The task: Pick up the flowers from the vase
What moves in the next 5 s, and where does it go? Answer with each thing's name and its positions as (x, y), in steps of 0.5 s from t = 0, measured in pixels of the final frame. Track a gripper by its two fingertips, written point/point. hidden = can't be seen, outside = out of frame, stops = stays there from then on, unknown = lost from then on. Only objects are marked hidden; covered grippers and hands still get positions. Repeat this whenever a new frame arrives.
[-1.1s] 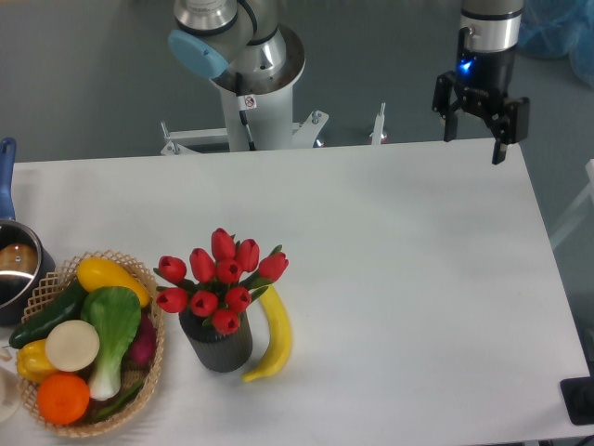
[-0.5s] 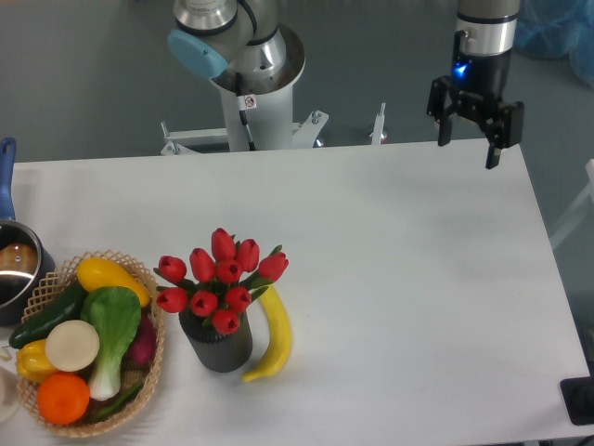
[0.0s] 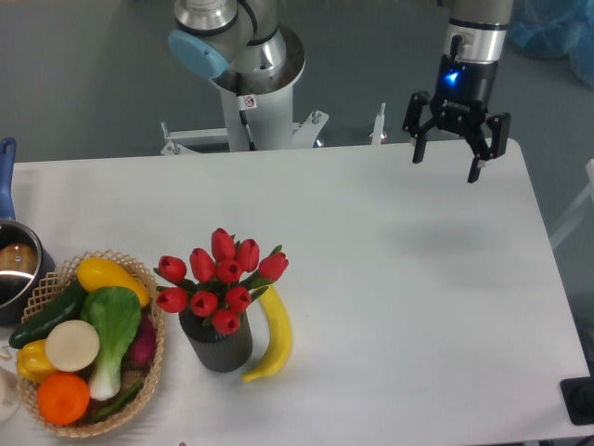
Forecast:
red tulip bouquet: (220, 284) (220, 284) (220, 284) (220, 284) (220, 284) (220, 284) (220, 284) (219, 286) (212, 291) (206, 300) (197, 302)
gripper: (468, 181)/(417, 164) (445, 193)/(388, 175) (403, 221)/(345, 193) (359, 244)/(307, 210) (323, 278)/(281, 241) (297, 296)/(260, 256) (269, 306)/(235, 262) (253, 319)/(220, 272) (240, 327)/(209, 278) (225, 328)/(201, 289) (211, 321)/(198, 298)

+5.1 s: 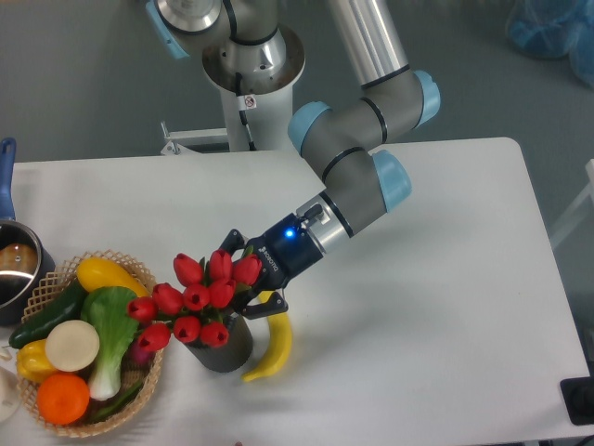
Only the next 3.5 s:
red tulip bouquet: (195, 302) (201, 292) (208, 282) (211, 269) (207, 244) (204, 224) (252, 208) (369, 217)
dark ribbed vase: (215, 332) (217, 332) (219, 332) (221, 332) (221, 329) (225, 323) stops
gripper: (210, 320)/(197, 298) (212, 318)/(199, 296) (225, 309)/(211, 288) (228, 283)/(212, 262) (221, 263)/(203, 241) (217, 245)/(198, 222) (243, 234)/(221, 210) (389, 227)/(360, 209)

